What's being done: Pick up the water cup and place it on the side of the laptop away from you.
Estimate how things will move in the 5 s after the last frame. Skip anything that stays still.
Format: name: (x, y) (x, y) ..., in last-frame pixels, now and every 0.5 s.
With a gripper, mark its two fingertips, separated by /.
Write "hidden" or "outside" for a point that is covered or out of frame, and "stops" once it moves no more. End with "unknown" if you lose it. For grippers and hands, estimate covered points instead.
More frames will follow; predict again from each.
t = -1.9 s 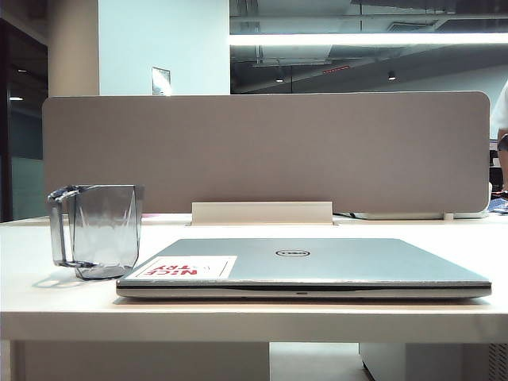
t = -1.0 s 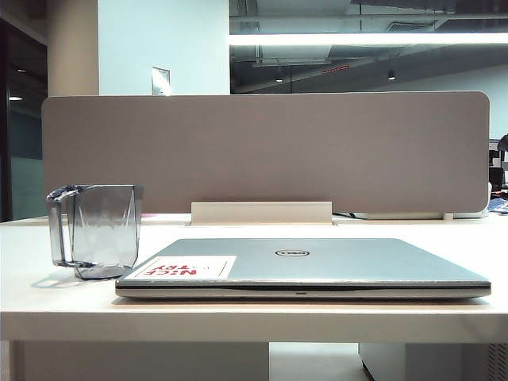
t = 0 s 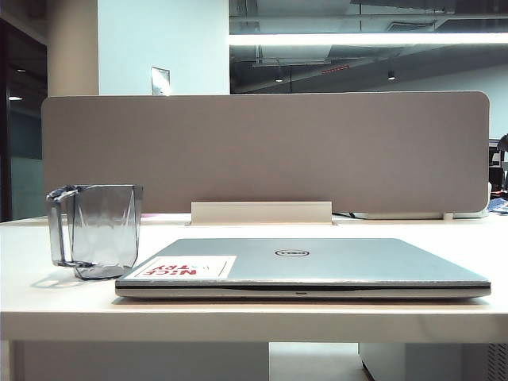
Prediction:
clear cup with handle: (98, 231) (98, 231) (98, 231) (98, 231) (99, 231) (100, 231) (102, 231) (109, 230) stops
robot's left gripper: outside (12, 102)/(12, 101) outside/(10, 137) (22, 211)/(27, 197) (46, 227)/(51, 215) (56, 232)/(61, 228) (70, 226)/(72, 223) (71, 225)/(72, 224) (114, 265)/(118, 264) (116, 261)/(129, 258) (125, 241)/(139, 239)

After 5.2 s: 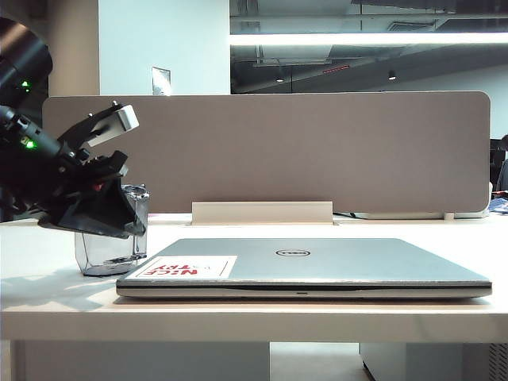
clear cup with handle: (111, 229) (110, 229) (108, 228) (112, 224) (122, 213) (145, 156) (216, 160) (264, 179) (274, 194) (273, 205) (277, 210)
robot's left gripper: (129, 235)/(142, 233) (135, 222)/(147, 221) (139, 221)/(144, 220) (142, 215)/(145, 214) (155, 186)/(156, 186) (173, 125)/(175, 125) (265, 136)/(266, 135) (299, 162)/(300, 162) (307, 183)/(308, 182) (303, 197)/(305, 197) (313, 206)/(314, 206)

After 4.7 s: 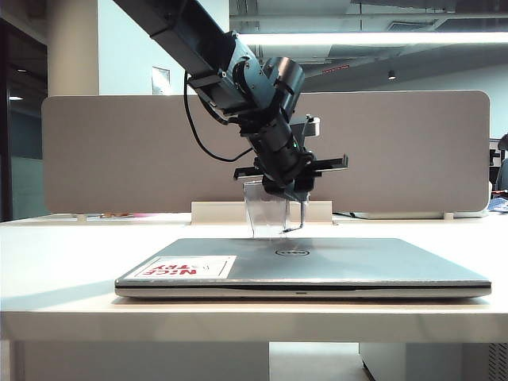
robot's left gripper: (305, 201)/(306, 201) (312, 206)/(316, 206) (306, 218)/(319, 218) (291, 219)/(307, 220) (274, 155)/(276, 155) (256, 46)/(258, 46) (185, 33)/(186, 32) (88, 50)/(89, 50) outside outside outside

